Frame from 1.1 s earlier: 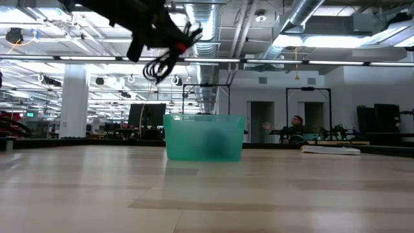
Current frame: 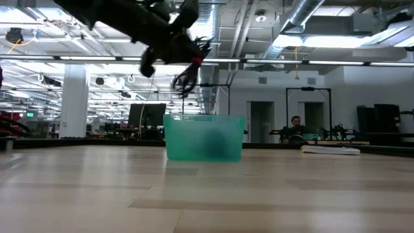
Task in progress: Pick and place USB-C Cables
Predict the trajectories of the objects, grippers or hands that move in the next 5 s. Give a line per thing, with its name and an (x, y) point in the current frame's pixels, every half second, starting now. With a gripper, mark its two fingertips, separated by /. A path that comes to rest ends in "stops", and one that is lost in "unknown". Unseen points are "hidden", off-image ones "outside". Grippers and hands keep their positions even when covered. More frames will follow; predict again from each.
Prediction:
coiled black cable with red tie: (192, 67) (197, 86) (202, 105) (200, 119) (199, 133) (197, 148) stops
robot's left gripper: (200, 60)/(202, 59) (215, 79)/(216, 78) (210, 91)/(215, 88) (211, 89)/(225, 78) outside outside (109, 45)/(101, 26) (111, 62)/(109, 47) stops
robot's right gripper: outside outside outside outside outside outside outside/(338, 6) (345, 12)/(331, 32) (342, 41)/(330, 57) stops

